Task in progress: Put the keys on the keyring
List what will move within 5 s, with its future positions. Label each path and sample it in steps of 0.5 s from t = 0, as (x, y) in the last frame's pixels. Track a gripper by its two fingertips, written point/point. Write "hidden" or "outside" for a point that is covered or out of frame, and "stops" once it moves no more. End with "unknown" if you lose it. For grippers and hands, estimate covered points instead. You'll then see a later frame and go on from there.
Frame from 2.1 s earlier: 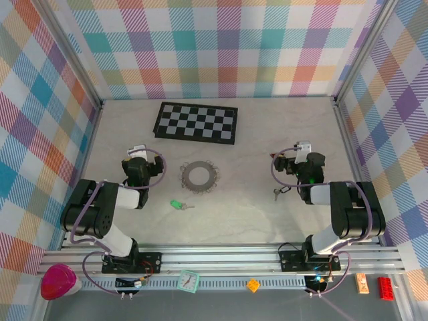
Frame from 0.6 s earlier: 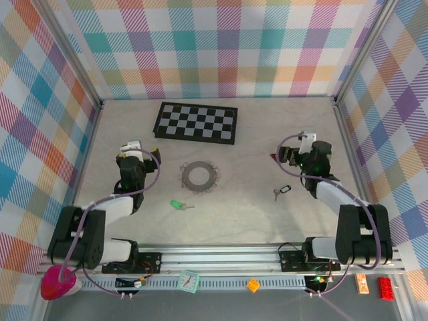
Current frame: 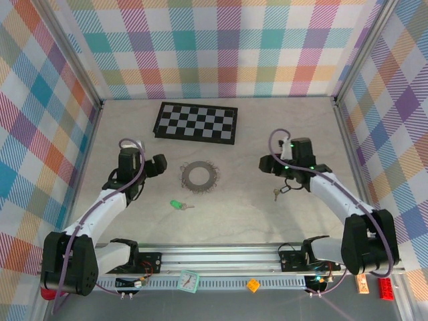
robot's left gripper: (142, 164)/(161, 159) (162, 176)/(179, 170) (169, 185)/(186, 179) (165, 182)/(182, 175) (164, 171)/(182, 165) (182, 150)/(197, 158) (197, 155)/(206, 160) (203, 167)/(210, 169) (205, 164)/(212, 166) (205, 165)/(210, 166) (207, 167)/(208, 168)
robot's right gripper: (261, 163)/(273, 166) (228, 168)/(237, 167) (214, 163)/(223, 161) (208, 167)/(217, 165) (209, 182)/(217, 181) (229, 163)/(238, 162) (236, 172)/(246, 170) stops

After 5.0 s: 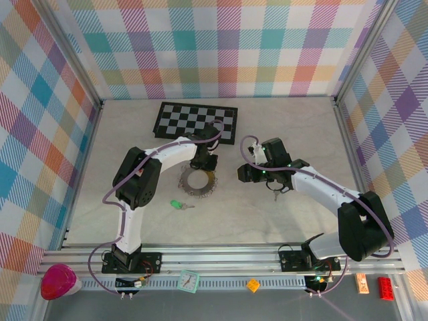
metal disc with small keyrings: (198, 180) (211, 175) (224, 170) (228, 176) (228, 183) (234, 180) (232, 182) (227, 185) (228, 188) (228, 192) (226, 193)
robot's left gripper: (207, 167)/(208, 168) (209, 166)/(209, 166) (215, 156)/(215, 156) (226, 172)/(226, 172) (230, 175)/(230, 175) (231, 176)/(231, 176) (231, 177)/(231, 177) (231, 176)/(231, 176) (229, 180)/(229, 182) stops
robot's right gripper: (239, 174)/(248, 173) (239, 173)/(249, 172) (245, 164)/(255, 162) (254, 160)/(262, 155) (245, 179)/(249, 171) (238, 183)/(240, 176) (234, 180)/(236, 174) (232, 177)/(232, 176) (231, 181)/(231, 181) (230, 183)/(230, 183) (229, 185)/(229, 185)

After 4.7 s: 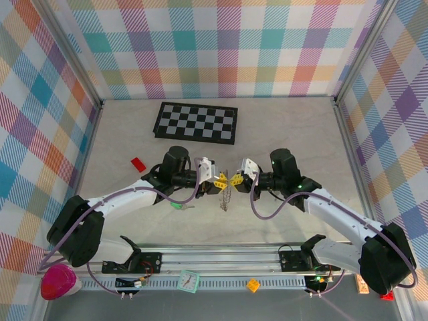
robot's right gripper: (230, 183)/(230, 183) (229, 185)/(229, 185) (228, 186)/(228, 185) (236, 186)/(240, 177) (238, 184)/(243, 176) (233, 192)/(236, 185) (230, 192)/(232, 187) (229, 192)/(230, 189) (229, 190)/(229, 190) (229, 192)/(229, 192) (232, 190)/(236, 180)

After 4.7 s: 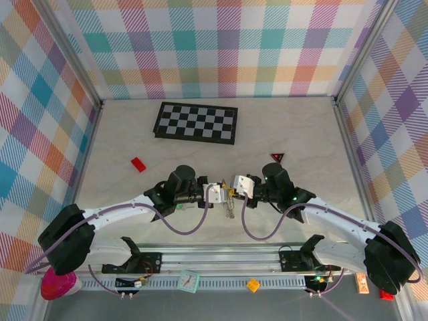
metal disc with small keyrings: (228, 198) (226, 194) (225, 191) (224, 189) (226, 193) stops
key with black tag: hidden hidden hidden (282, 192) (282, 192) (281, 192) (279, 192) (273, 194) stops
robot's left gripper: (228, 190)/(228, 190) (223, 180)/(223, 180) (217, 174)/(217, 174) (222, 180)/(222, 180) (225, 184)/(225, 184) stops
robot's right gripper: (229, 191)/(229, 191) (240, 185)/(246, 176) (258, 179)/(270, 179) (272, 184)/(285, 187) (267, 187)/(279, 189) (267, 187)/(279, 189) (273, 189)/(283, 191) (263, 190)/(270, 191) (267, 183)/(279, 185) (263, 186)/(272, 188) (264, 192)/(271, 192)

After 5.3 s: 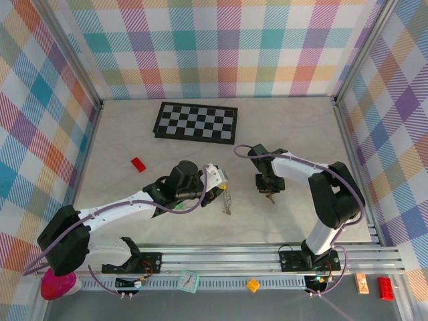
key with black tag: (272, 194) (272, 194) (266, 193) (261, 192) (259, 193) (259, 193) (259, 193) (259, 193) (259, 193) (252, 185) (243, 183)
robot's right gripper: (267, 191)/(272, 191) (269, 191)/(272, 191) (264, 189)/(264, 189) (255, 191)/(255, 191) (255, 192)/(256, 192) (255, 191)/(257, 191) (255, 192)/(257, 192) (256, 192)/(257, 192) (256, 192)/(257, 192) (255, 184)/(255, 184) (244, 182)/(244, 182)

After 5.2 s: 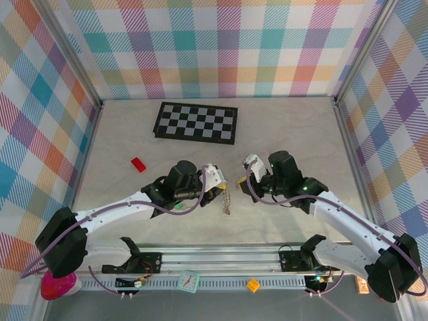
key with black tag: (239, 185) (232, 191) (230, 192) (229, 192) (228, 191) (228, 191) (227, 191) (227, 191) (227, 191) (227, 188) (228, 187)
robot's right gripper: (238, 184)/(238, 184) (232, 191)/(232, 191) (230, 191)/(230, 191) (230, 189)/(230, 189) (232, 186)/(232, 186) (230, 189)/(230, 189) (228, 193)/(228, 193) (227, 191)/(227, 191) (228, 189)/(228, 189) (229, 185)/(229, 185) (230, 184)/(230, 184)

